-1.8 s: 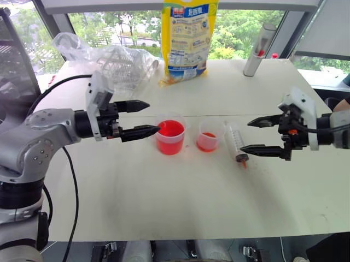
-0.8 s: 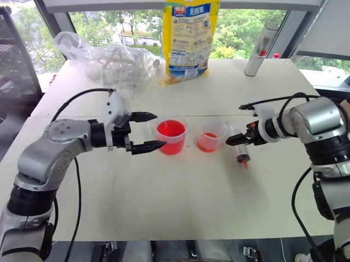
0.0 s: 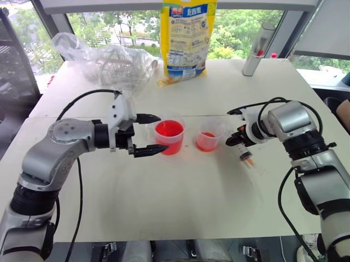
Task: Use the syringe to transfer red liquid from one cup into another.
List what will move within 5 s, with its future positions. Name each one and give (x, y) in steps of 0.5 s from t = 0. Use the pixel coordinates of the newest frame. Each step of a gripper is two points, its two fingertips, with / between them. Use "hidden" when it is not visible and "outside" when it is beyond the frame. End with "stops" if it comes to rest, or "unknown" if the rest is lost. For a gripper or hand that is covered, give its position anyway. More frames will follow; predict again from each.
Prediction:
clear plastic syringe: (236, 141) (242, 75) (197, 75) (169, 96) (166, 106) (166, 107) (165, 109) (165, 109) (166, 108) stops
left gripper: (161, 119)/(169, 146) (155, 99)/(165, 126) (146, 78)/(157, 106) (145, 69)/(156, 97) (154, 71)/(165, 96) (162, 74)/(171, 92) (166, 79)/(171, 87) (168, 81)/(171, 85) (168, 77)/(171, 81) (168, 74)/(171, 78) (168, 72)/(170, 77)
right gripper: (233, 136)/(225, 144) (246, 68)/(230, 77) (203, 73)/(184, 82) (175, 95)/(159, 103) (172, 104)/(157, 112) (171, 105)/(157, 113) stops

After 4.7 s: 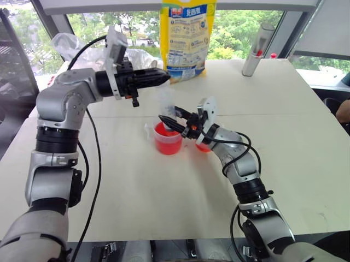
clear plastic syringe: (167, 106) (167, 106) (166, 106) (179, 84) (193, 62) (223, 59) (215, 89) (214, 90) stops
left gripper: (168, 73)/(171, 77) (167, 72)/(170, 76) (164, 64)/(168, 74) (155, 64)/(164, 78) (147, 64)/(160, 81) (159, 55)/(173, 77) (192, 34)/(205, 60) (212, 32)/(223, 56) (220, 40)/(227, 54) (225, 48)/(226, 52) (224, 54)/(225, 57)
right gripper: (172, 106)/(159, 115) (172, 106)/(159, 115) (171, 106)/(157, 116) (185, 86)/(169, 95) (199, 65)/(180, 74) (227, 67)/(207, 74) (221, 91)/(202, 98) (219, 93)/(201, 99) stops

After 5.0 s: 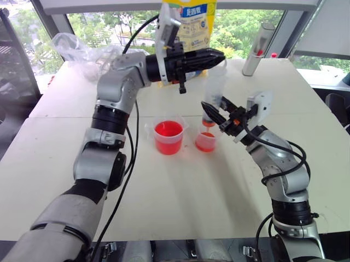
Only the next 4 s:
clear plastic syringe: (214, 92) (213, 95) (216, 92) (219, 89) (223, 83) (245, 105) (244, 129) (242, 139) (241, 143)
left gripper: (224, 54)/(225, 57) (222, 61)/(224, 64) (207, 58)/(212, 66) (188, 54)/(199, 67) (169, 65)/(182, 81) (165, 85)/(177, 105) (163, 94)/(174, 115) (160, 100)/(169, 122) (156, 104)/(166, 127)
right gripper: (219, 95)/(201, 102) (219, 95)/(201, 102) (221, 92)/(203, 99) (224, 88)/(205, 95) (228, 82)/(209, 88) (246, 103)/(234, 107) (250, 115)/(236, 120) (258, 111)/(239, 118) (255, 98)/(236, 111)

